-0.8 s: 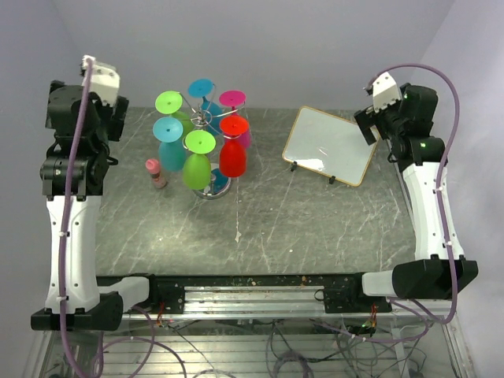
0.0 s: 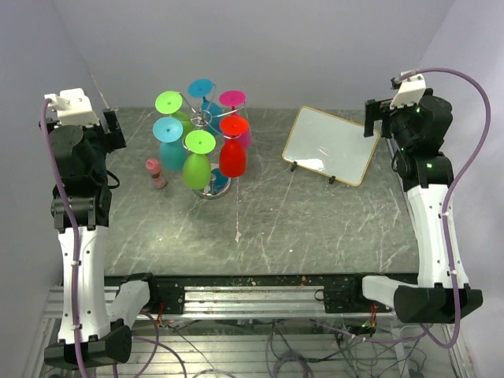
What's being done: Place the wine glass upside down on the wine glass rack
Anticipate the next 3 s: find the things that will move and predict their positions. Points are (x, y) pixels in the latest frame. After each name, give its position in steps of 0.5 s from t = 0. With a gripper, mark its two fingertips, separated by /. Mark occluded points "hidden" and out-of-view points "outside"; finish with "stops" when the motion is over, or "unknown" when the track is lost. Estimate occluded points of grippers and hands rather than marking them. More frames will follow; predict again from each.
robot's left gripper: (71, 128)/(109, 121) (86, 128)/(124, 128) (86, 136)/(123, 135) (87, 139)/(124, 137) stops
robot's right gripper: (368, 114)/(404, 107) (368, 130)/(405, 122) (364, 136)/(399, 129) (360, 137)/(394, 129) stops

